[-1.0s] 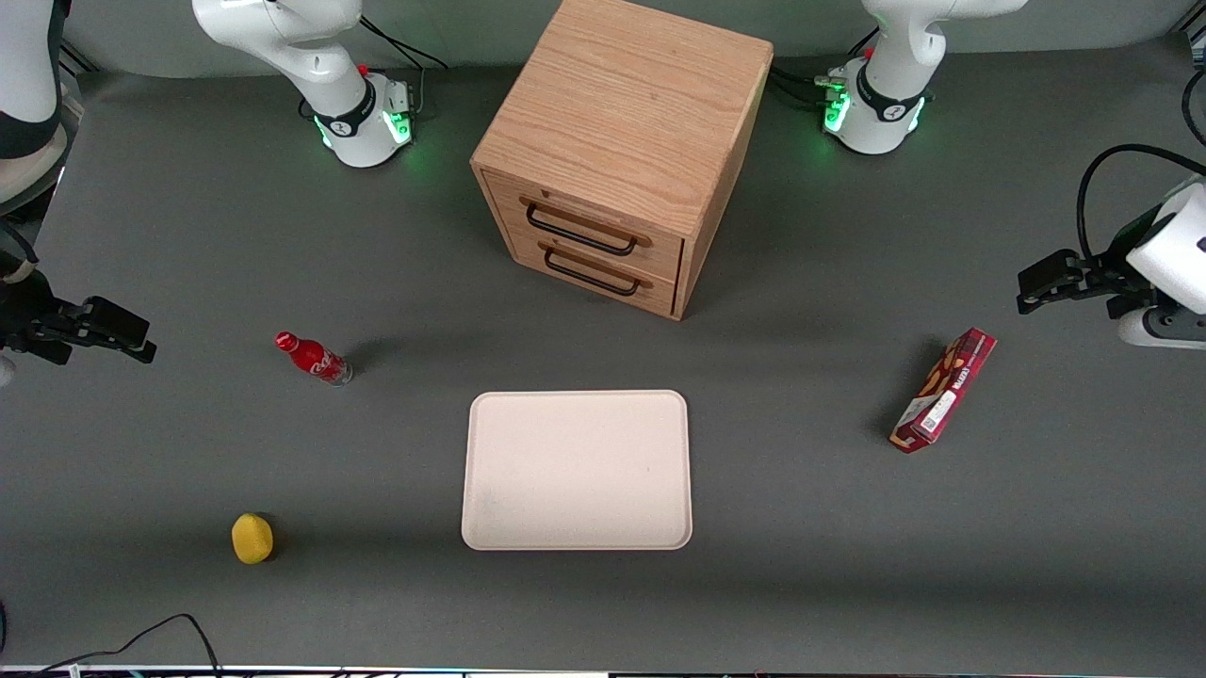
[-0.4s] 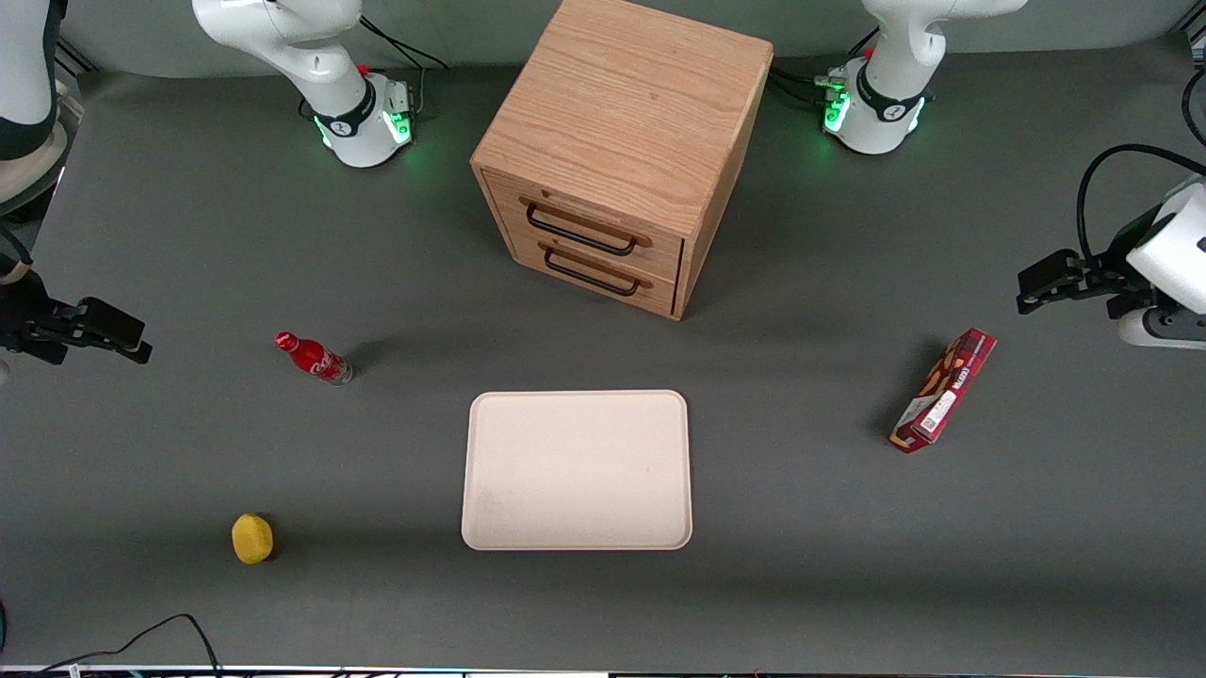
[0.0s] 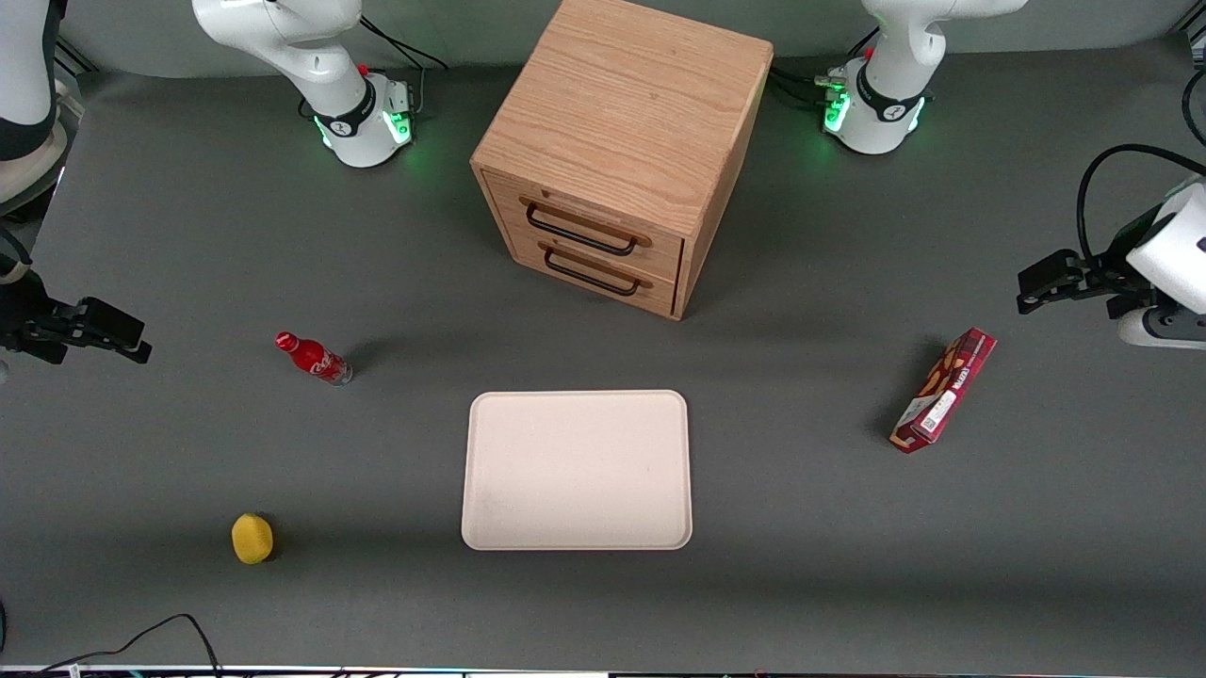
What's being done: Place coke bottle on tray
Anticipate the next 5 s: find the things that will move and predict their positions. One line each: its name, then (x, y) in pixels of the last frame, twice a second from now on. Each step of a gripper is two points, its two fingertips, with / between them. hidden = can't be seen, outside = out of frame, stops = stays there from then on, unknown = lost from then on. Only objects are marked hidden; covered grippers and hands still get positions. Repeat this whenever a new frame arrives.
red coke bottle: (315, 358) (315, 358) (315, 358) (315, 358) (315, 358) (315, 358) (315, 358) (315, 358) (325, 364) (358, 407) (438, 454)
gripper: (69, 357)/(146, 357) (83, 353)/(159, 353) (90, 352)/(164, 352) (88, 352)/(163, 352) (94, 352)/(168, 352) (174, 384)/(236, 382) (236, 361)/(288, 358) (266, 348)/(307, 345) (289, 349)/(306, 348) (311, 385)/(332, 383) (406, 444)/(426, 443)

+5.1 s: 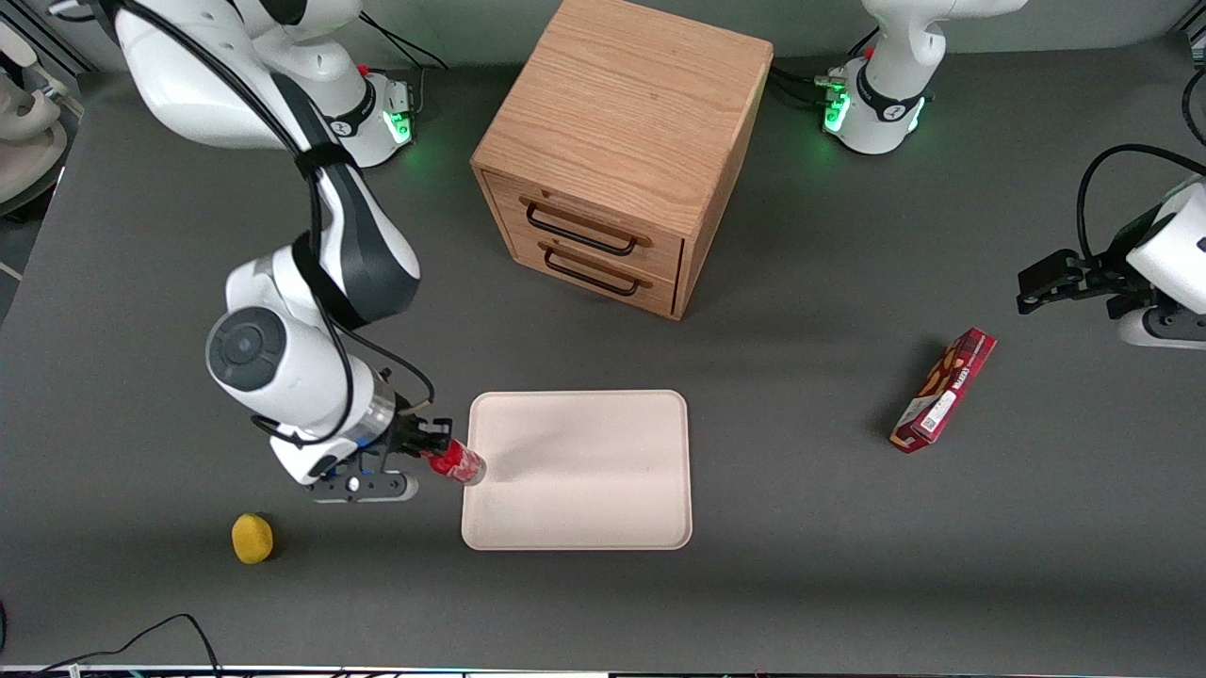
red coke bottle: (454, 461) (488, 496) stops
gripper: (418, 450)/(438, 449) (455, 486)/(475, 486) (458, 488)/(477, 488) (454, 489)/(475, 490) (429, 491)/(487, 492) (342, 462)/(409, 465) (141, 393)/(220, 392) (123, 343)/(194, 344) (130, 339)/(199, 340) (119, 336)/(190, 337) (81, 313)/(156, 315)

